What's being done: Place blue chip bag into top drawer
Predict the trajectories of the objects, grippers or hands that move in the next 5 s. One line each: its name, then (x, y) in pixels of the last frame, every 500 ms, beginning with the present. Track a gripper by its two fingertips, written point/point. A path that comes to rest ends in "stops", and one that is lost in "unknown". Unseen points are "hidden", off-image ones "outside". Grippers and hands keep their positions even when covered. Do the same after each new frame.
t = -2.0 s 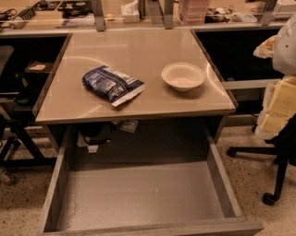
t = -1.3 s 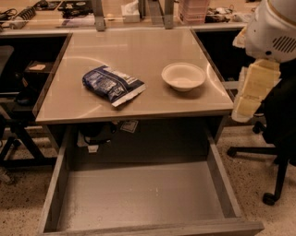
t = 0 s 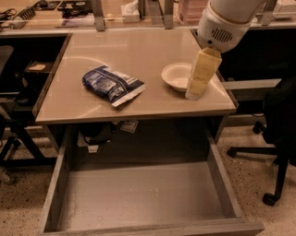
robot gripper with yellow fingers: (192, 98)/(203, 34) (183, 87)/(195, 27) (168, 86)/(183, 29) (152, 88)/(169, 33) (137, 89)/(154, 35) (123, 90)/(138, 38) (117, 92)/(132, 41) (110, 89)/(127, 42) (105, 93)/(122, 48) (101, 96)/(118, 53) (100, 93)/(118, 52)

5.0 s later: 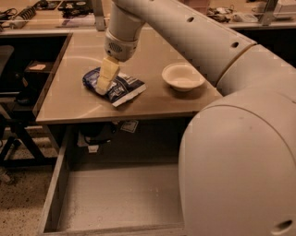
blue chip bag: (113, 85) (113, 85) (113, 85) (113, 85) (114, 83) (113, 81) (114, 79) (120, 88) (121, 90) (127, 102) (132, 117)
robot gripper with yellow fingers: (100, 93)/(118, 52) (103, 92)/(122, 53) (104, 94)/(124, 62) (106, 94)/(123, 73) (110, 92)/(117, 82) (111, 89)/(117, 82) (114, 87)/(118, 81) (120, 96)/(125, 89) (122, 98)/(126, 92) (127, 110)/(132, 103) (131, 126)/(136, 119)

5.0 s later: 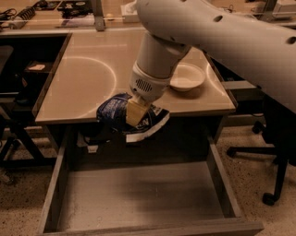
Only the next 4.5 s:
blue chip bag: (132, 117) (136, 136) (136, 146) (137, 152) (138, 165) (139, 178) (139, 185) (139, 185) (139, 186) (140, 200)
robot gripper with yellow fingers: (131, 126)/(136, 119) (134, 146)/(139, 138) (134, 156)/(140, 148) (135, 162)/(140, 154) (136, 174)/(141, 167) (137, 187)/(142, 180) (137, 193)/(141, 187) (137, 193)/(141, 186) (137, 193)/(141, 187) (128, 200)/(145, 168)

